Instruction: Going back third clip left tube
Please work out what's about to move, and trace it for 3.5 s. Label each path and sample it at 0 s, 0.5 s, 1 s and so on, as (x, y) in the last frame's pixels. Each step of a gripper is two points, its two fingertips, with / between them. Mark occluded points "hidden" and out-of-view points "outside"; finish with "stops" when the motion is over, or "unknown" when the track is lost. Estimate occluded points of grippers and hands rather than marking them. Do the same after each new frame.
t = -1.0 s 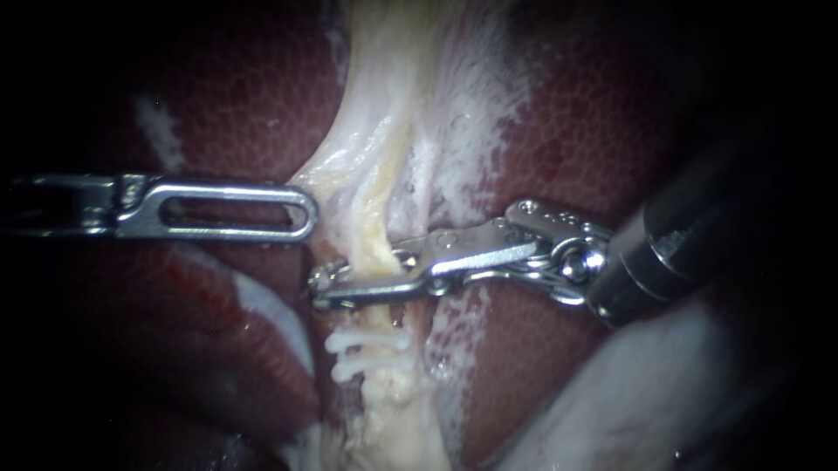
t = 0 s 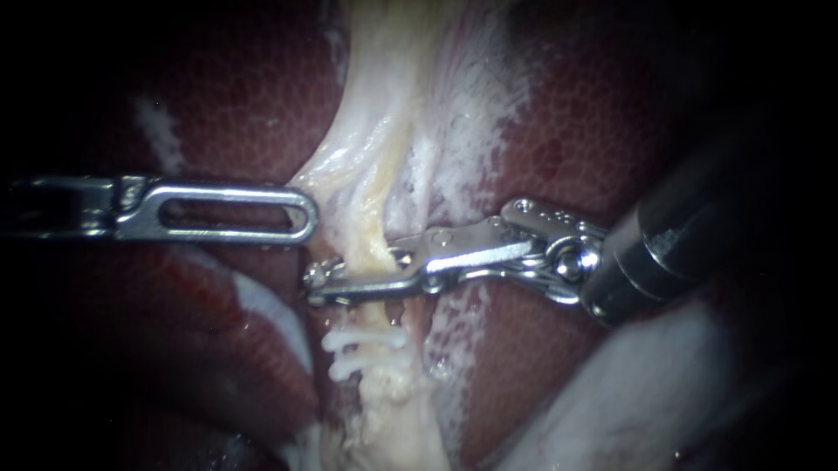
white surgical clip: (359, 275) (369, 270) (360, 280) (360, 285) (362, 285) (367, 283) (378, 282) (392, 281)
pale yellowish duct: (372, 249) (376, 245) (369, 250) (371, 253) (373, 253) (378, 253) (388, 253) (401, 253)
white surgical clip: (365, 336) (373, 334) (367, 339) (368, 343) (369, 343) (373, 343) (379, 342) (388, 340)
white surgical clip: (367, 361) (372, 357) (369, 362) (371, 365) (371, 365) (374, 365) (379, 365) (386, 365)
left gripper: (317, 215)/(313, 221) (317, 215)/(313, 221) (317, 216)/(313, 222) (316, 215)/(312, 221) (318, 212)/(314, 219) (323, 210)/(319, 217) (342, 214)/(337, 220) (371, 221)/(365, 226)
right gripper: (306, 272)/(309, 297) (363, 241)/(348, 328) (386, 235)/(388, 319) (456, 226)/(466, 312) (501, 211)/(512, 308) (511, 212)/(523, 312) stops

